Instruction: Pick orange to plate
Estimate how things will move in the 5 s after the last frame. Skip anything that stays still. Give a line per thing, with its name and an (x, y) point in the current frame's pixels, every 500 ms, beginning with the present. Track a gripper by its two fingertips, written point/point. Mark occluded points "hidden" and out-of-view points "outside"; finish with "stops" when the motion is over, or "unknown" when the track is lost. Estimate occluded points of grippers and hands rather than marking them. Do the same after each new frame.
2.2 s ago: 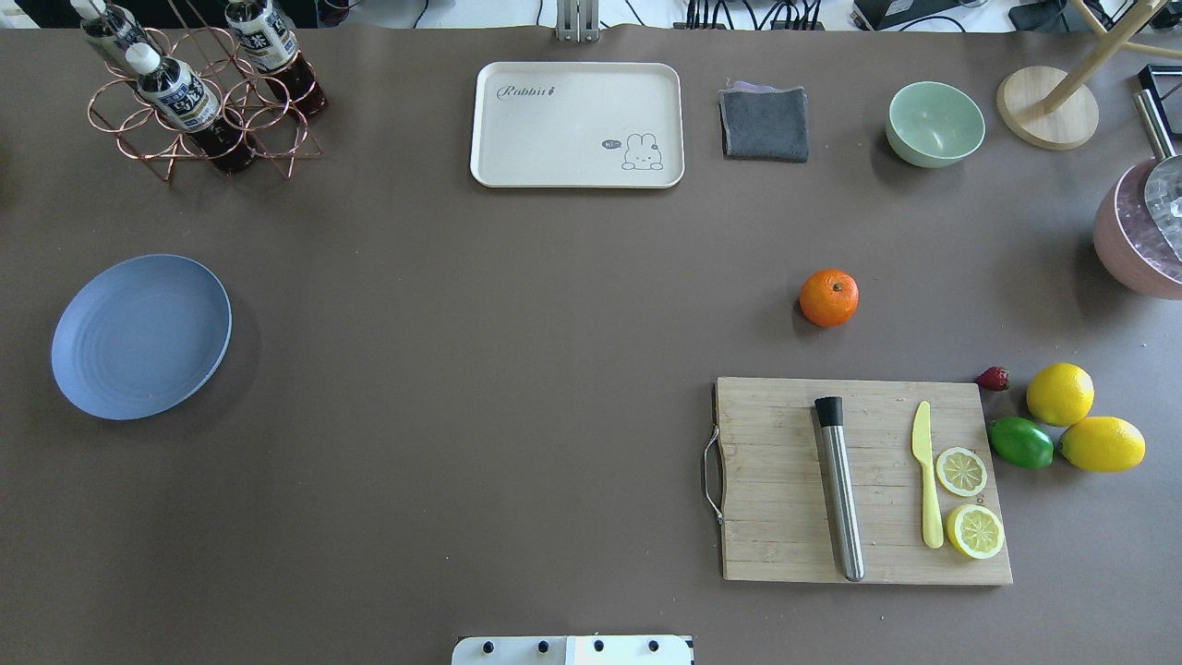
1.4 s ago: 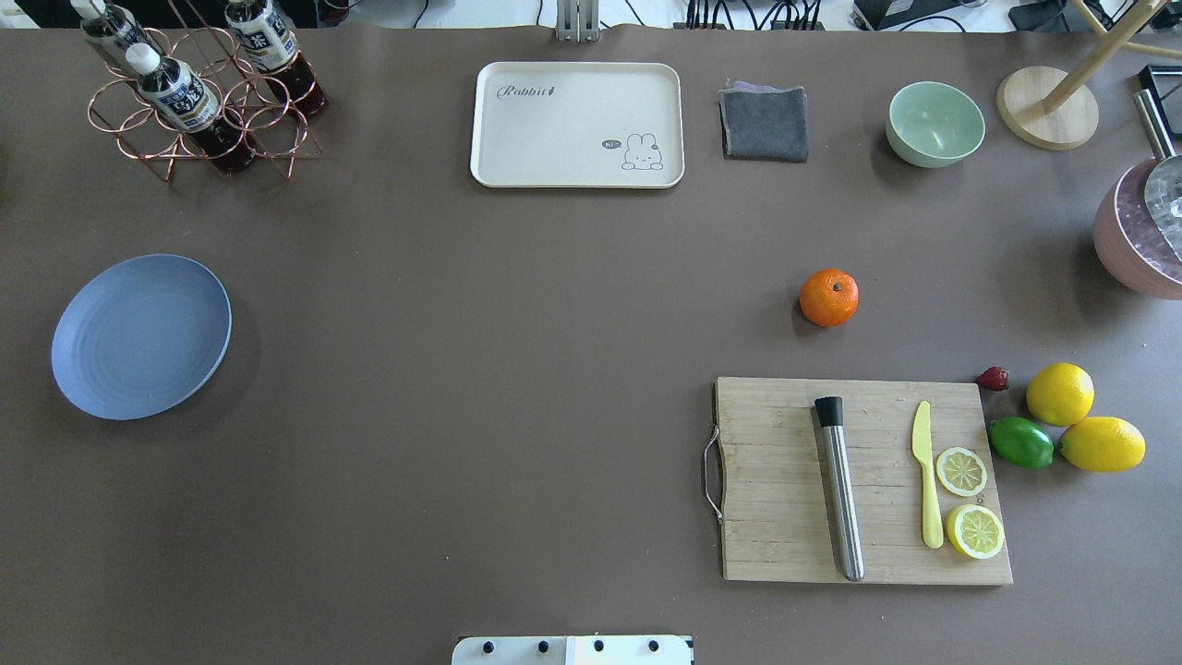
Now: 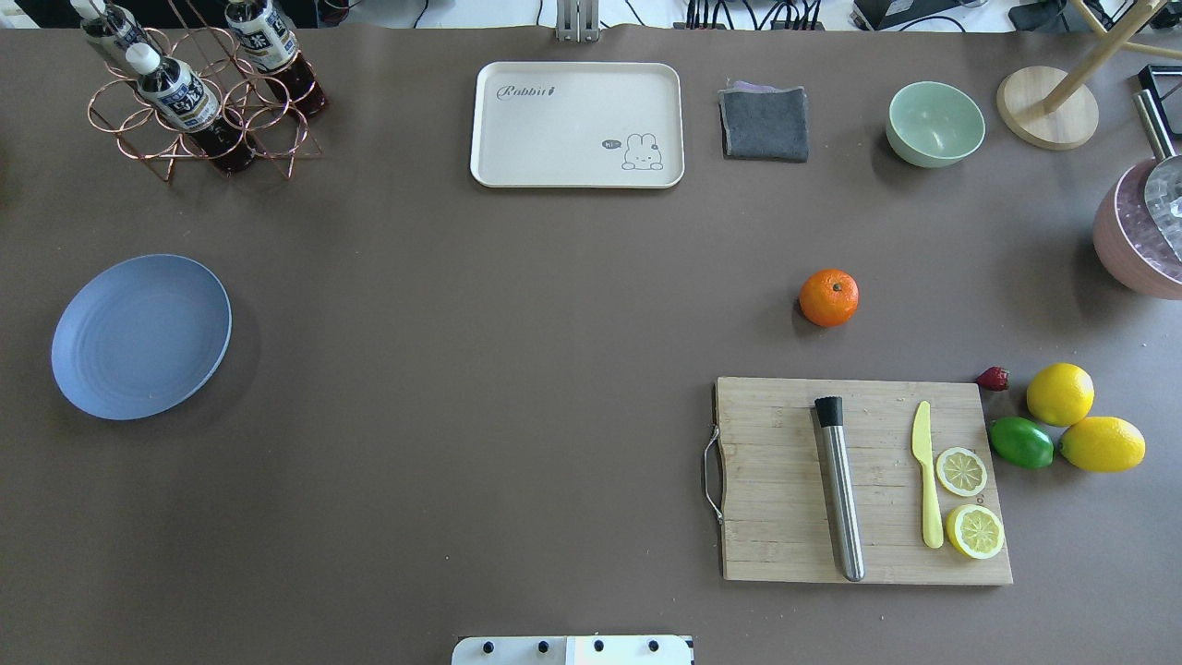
blue plate: (140, 336) (140, 336) (140, 336) (140, 336) (140, 336) (140, 336) (140, 336) (142, 337) (149, 338) (155, 340) (170, 335)
robot's left gripper: outside outside outside outside outside outside outside (27, 289)/(79, 301) (57, 307)/(106, 320) (74, 318)/(112, 328) (105, 316)/(111, 318)
robot's right gripper: outside outside outside outside outside outside outside (1148, 197)/outside (1098, 204)/(1166, 215) (1077, 197)/(1146, 209) (1073, 192)/(1141, 204)

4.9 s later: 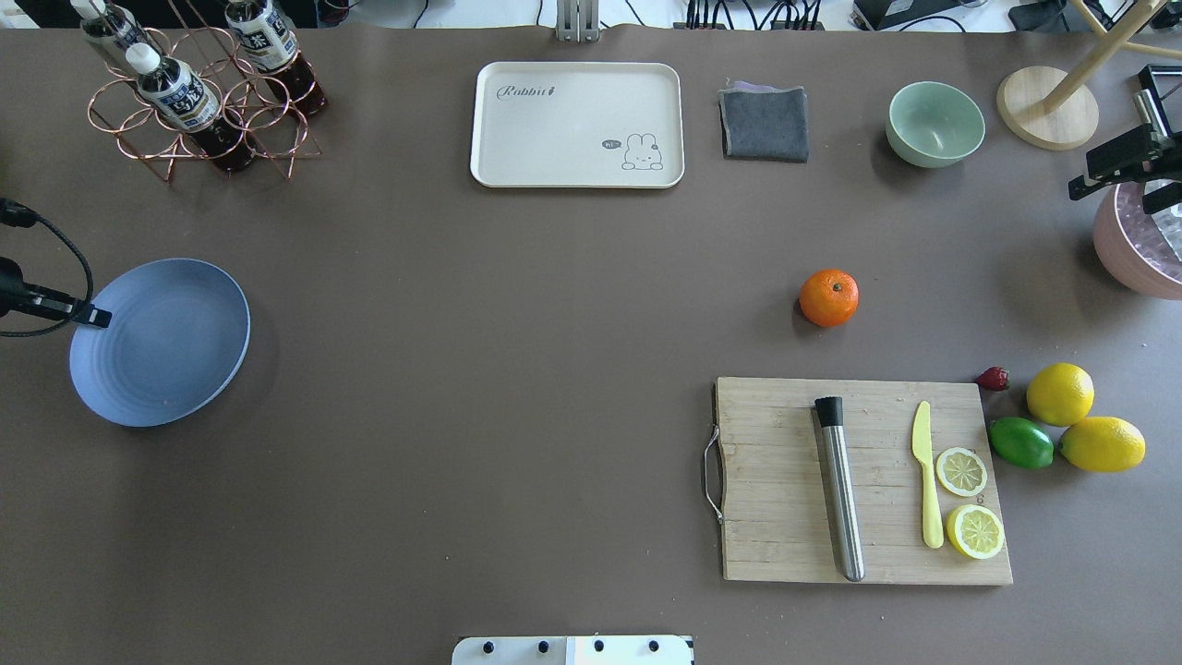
blue plate: (161, 342) (221, 297) (282, 251) (400, 259) (517, 284) (573, 309) (598, 333) stops
robot's left gripper: (104, 319)/(109, 320) (112, 266)/(115, 266) (179, 217)/(182, 217) (341, 259)/(345, 258) (457, 306)/(460, 305) (506, 338)/(509, 336) (519, 357)/(522, 355) (493, 356)/(529, 335) (442, 317)/(498, 292) (337, 243)/(397, 233) (227, 188)/(293, 188)
robot's right gripper: (1073, 193)/(1142, 206) (1059, 187)/(1128, 198) (1019, 193)/(1088, 201) (941, 195)/(1011, 205) (871, 203)/(940, 215) (856, 210)/(925, 221) (851, 216)/(920, 227) (842, 231)/(910, 239) (817, 267)/(884, 271) (803, 280)/(868, 283) (802, 290)/(864, 293)

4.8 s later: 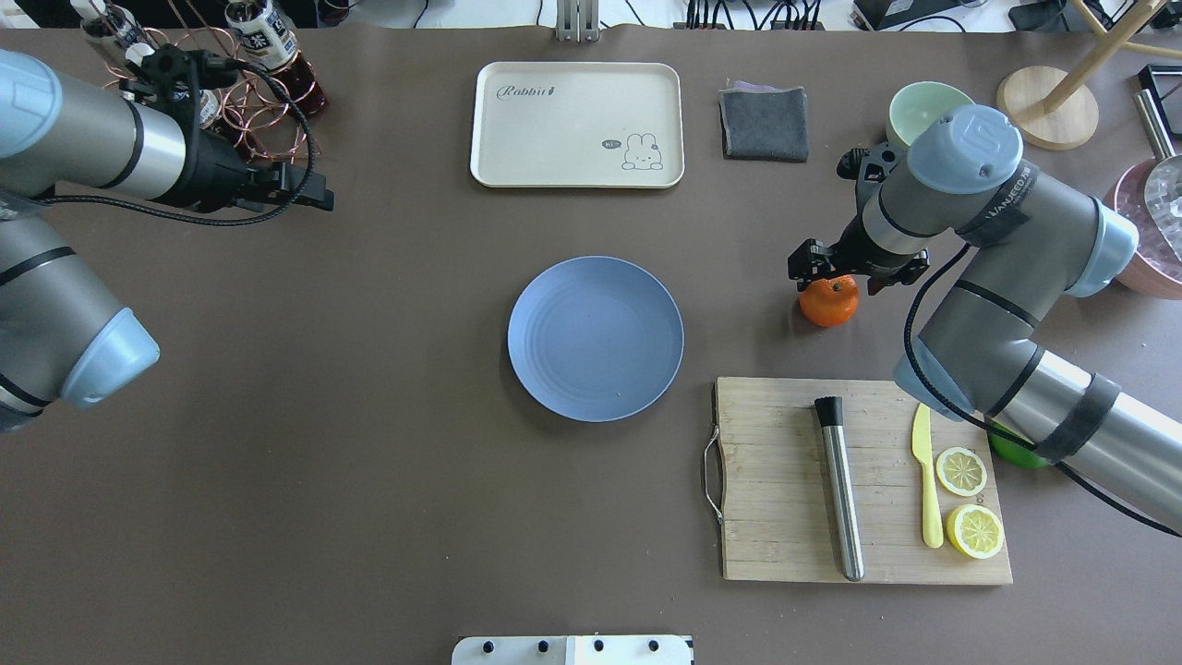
orange: (829, 297) (833, 299) (771, 310) (700, 323) (629, 335) (599, 336) (587, 334) stops
robot's left gripper: (266, 203)/(330, 202) (188, 168)/(254, 168) (72, 130)/(136, 142) outside outside outside outside outside outside outside outside
robot's right gripper: (801, 285)/(865, 288) (802, 296)/(854, 298) (774, 287)/(828, 290) (676, 323)/(733, 325) (594, 334)/(649, 334) (566, 332)/(619, 332) (555, 330)/(613, 331) (549, 317)/(619, 322) (672, 301)/(751, 301) (906, 229)/(988, 220) outside

